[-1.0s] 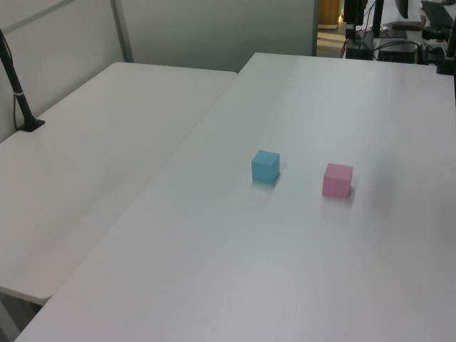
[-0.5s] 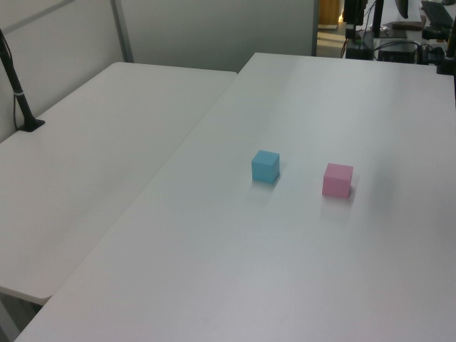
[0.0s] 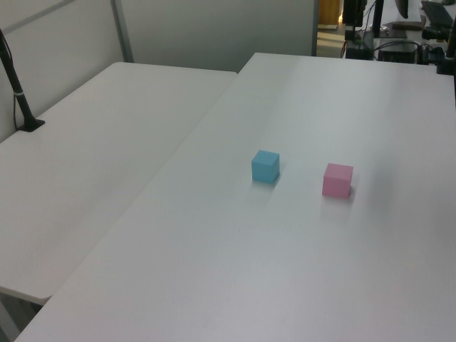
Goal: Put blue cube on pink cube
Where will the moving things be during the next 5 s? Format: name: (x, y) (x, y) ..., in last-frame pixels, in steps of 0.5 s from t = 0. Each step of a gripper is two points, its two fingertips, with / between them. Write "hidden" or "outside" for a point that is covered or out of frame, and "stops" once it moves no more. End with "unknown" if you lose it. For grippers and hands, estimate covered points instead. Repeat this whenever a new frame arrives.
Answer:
blue cube: (266, 167) (266, 167) (266, 167) (266, 167) (266, 167) (266, 167) (265, 168) (259, 152) (273, 101) (289, 75) (308, 69)
black two-finger gripper: (349, 39)/(358, 26) (340, 55)/(349, 40) (301, 87)/(313, 72) (274, 128)/(287, 111) (265, 157)/(278, 138) (260, 170)/(273, 152) (260, 175)/(270, 160) (254, 160)/(264, 146) (268, 110)/(278, 96) (283, 85)/(294, 70) (303, 78)/(313, 64)

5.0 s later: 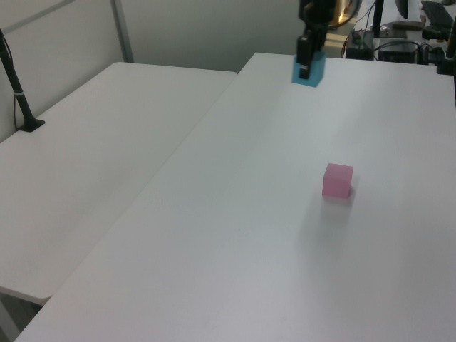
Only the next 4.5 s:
blue cube: (309, 68) (348, 80) (357, 106) (348, 143) (340, 149) (340, 155) (341, 162) stops
black two-finger gripper: (304, 78)/(313, 63) (344, 91)/(351, 75) (353, 117)/(360, 101) (343, 153)/(350, 137) (336, 158)/(343, 142) (336, 164)/(343, 148) (336, 167)/(343, 148) (334, 159)/(343, 140) (339, 103)/(349, 84) (346, 55)/(356, 39)

